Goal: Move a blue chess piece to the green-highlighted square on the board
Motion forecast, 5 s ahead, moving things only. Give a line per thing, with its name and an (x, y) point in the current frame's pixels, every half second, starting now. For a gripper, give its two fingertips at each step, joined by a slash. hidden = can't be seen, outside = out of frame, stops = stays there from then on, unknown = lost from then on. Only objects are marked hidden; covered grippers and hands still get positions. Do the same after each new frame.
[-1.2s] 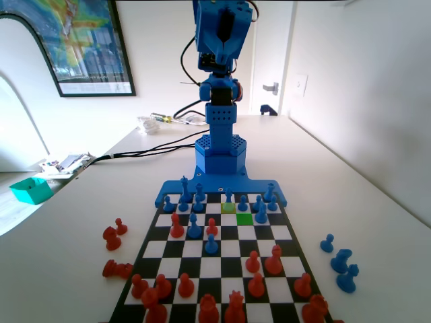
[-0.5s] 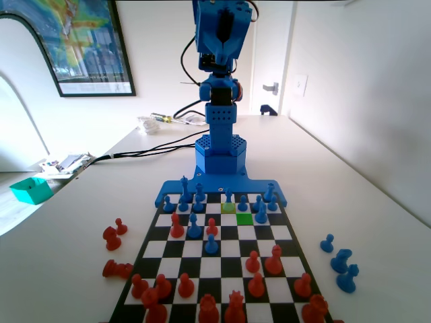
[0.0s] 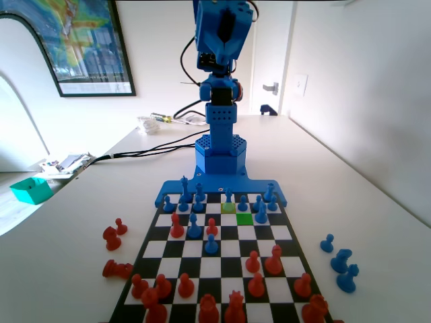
gripper: (217, 78)/(217, 78) (225, 99)/(225, 99) (226, 150)/(226, 150) (224, 183)/(230, 177) (230, 198)/(236, 191) (228, 207)/(234, 200) (229, 213)/(234, 206) (230, 214)/(232, 212) (227, 216)/(229, 214) (225, 206)/(227, 203) (243, 214)/(246, 212)

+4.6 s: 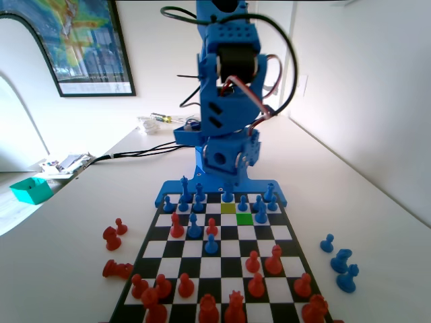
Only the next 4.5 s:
blue chess piece: (228, 191) (238, 201) (247, 209) stops
gripper: (229, 205)/(230, 202) (246, 218)/(248, 216) (248, 222)/(250, 220) (248, 223)/(250, 221) (248, 223)/(251, 221) (249, 226)/(256, 219) (245, 210)/(249, 206) (234, 125)/(234, 125) (217, 75)/(217, 75) (218, 86)/(218, 86)

